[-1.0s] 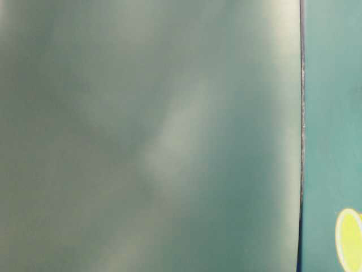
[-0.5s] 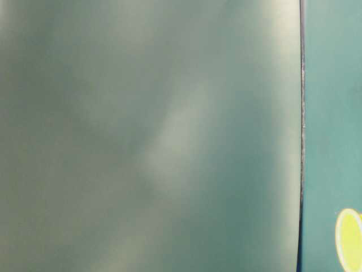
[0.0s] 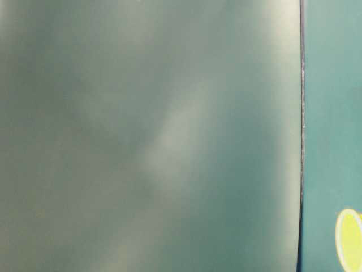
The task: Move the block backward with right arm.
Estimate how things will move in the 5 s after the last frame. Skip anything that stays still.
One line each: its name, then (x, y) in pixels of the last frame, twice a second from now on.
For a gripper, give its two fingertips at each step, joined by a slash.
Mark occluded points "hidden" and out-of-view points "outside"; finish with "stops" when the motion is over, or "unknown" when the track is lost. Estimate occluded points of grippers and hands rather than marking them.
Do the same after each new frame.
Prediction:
orange block: hidden hidden hidden hidden hidden (329, 42) (298, 48) (261, 62) (239, 79) (223, 91) (224, 91)
black robot gripper: outside (248, 33)/(252, 25) outside outside outside (338, 43)/(334, 41) (305, 49)/(303, 45) (266, 64)/(265, 60) (242, 83)/(242, 78) (226, 96)/(224, 89) (227, 96)/(225, 88)

